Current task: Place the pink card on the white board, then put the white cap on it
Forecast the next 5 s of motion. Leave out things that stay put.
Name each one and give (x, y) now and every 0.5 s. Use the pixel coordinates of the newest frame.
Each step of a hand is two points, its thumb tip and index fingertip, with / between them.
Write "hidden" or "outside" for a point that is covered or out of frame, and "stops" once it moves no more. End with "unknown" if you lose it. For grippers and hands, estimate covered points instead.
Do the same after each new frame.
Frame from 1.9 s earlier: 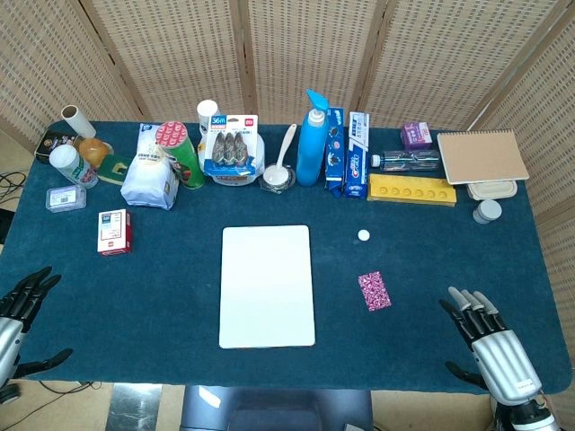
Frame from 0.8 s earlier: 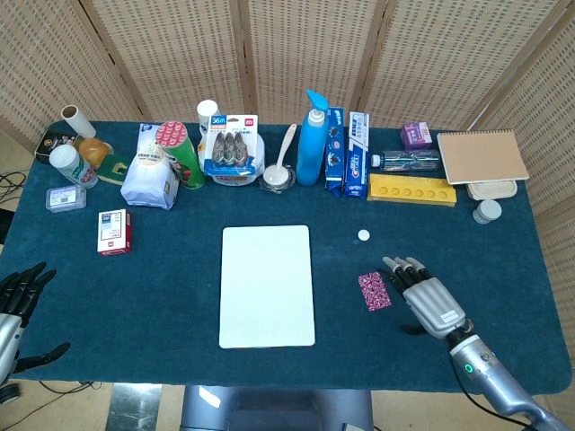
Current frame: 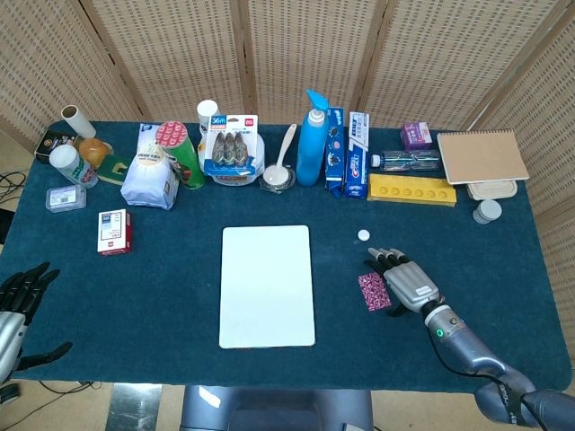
pink patterned card: (375, 291) (375, 291) (375, 291) (375, 291) (373, 292) (372, 293) (359, 291) (317, 287) (290, 279) (284, 282) (283, 284)
left robot hand: (71, 344)/(59, 271) (75, 344)/(63, 271) (75, 345)/(63, 271) (77, 347)/(67, 274) (79, 348)/(71, 275) (79, 349)/(72, 276) (76, 349)/(67, 275) (74, 350)/(66, 275) (69, 349)/(59, 273) (66, 348)/(55, 273) (66, 349)/(54, 274)
right robot hand: (387, 312)/(366, 261) (386, 310)/(366, 261) (382, 312)/(361, 265) (382, 311)/(363, 268) (381, 311)/(363, 271) (380, 311)/(362, 273) (367, 308)/(352, 271) (325, 304)/(310, 269) (297, 296)/(285, 261) (291, 302)/(278, 252) (312, 283)/(303, 240)

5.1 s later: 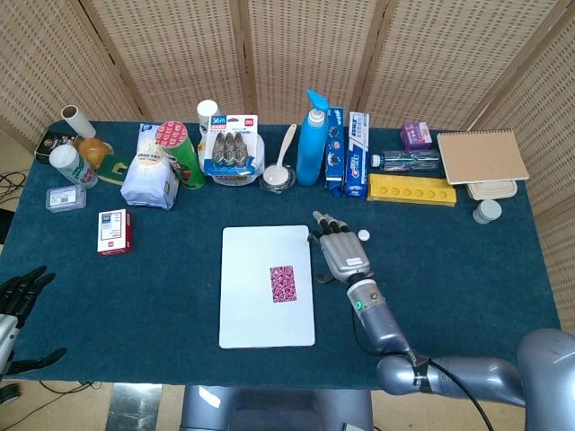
small round white cap: (364, 235) (364, 235) (364, 235) (364, 235) (364, 235) (364, 235) (363, 236) (359, 236) (344, 246) (299, 272) (281, 285)
left robot hand: (66, 349)/(54, 275) (67, 344)/(55, 270) (66, 342)/(53, 268) (70, 342)/(58, 269) (72, 343)/(62, 270) (74, 344)/(64, 271) (75, 344)/(65, 271) (75, 344)/(65, 271) (74, 346)/(64, 273) stops
right robot hand: (317, 277)/(309, 238) (356, 244)/(353, 221) (356, 242)/(354, 219) (359, 244)/(357, 223) (364, 244)/(361, 224) (365, 243)/(363, 226) (365, 243)/(364, 227) (363, 244)/(360, 228) (348, 254)/(344, 238) (305, 279)/(299, 263) (287, 293)/(280, 276)

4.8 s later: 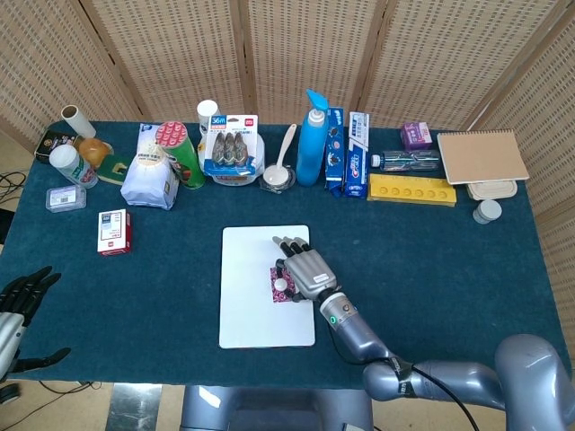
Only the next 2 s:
right robot hand: (287, 292)/(279, 276) (287, 295)/(280, 277) (287, 295)/(277, 272) (300, 286)/(282, 242) (387, 282)/(376, 224)

